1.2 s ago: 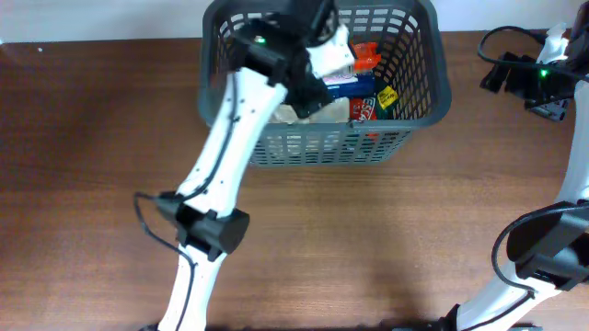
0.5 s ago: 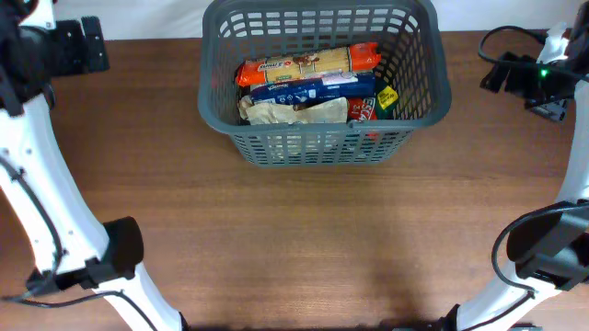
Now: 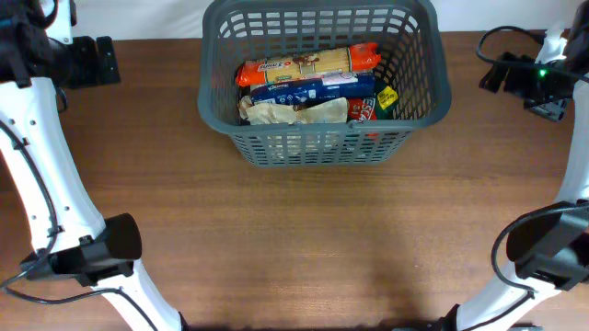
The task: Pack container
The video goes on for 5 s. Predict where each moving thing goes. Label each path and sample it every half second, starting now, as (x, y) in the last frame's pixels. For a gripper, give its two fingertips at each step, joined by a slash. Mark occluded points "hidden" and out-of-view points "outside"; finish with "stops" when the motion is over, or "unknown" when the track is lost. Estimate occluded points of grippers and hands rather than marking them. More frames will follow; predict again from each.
robot's left gripper: (52, 73)/(113, 65) (53, 73)/(114, 65) (53, 73)/(114, 65) (54, 73)/(114, 65) (54, 73)/(114, 65) (54, 73)/(115, 65) (68, 108)/(143, 107) (129, 191)/(189, 192) (152, 206)/(204, 207) stops
robot's right gripper: (481, 84)/(523, 103) (461, 57)/(518, 63) (511, 133)/(578, 151) (464, 204)/(515, 219) (456, 210)/(504, 225) stops

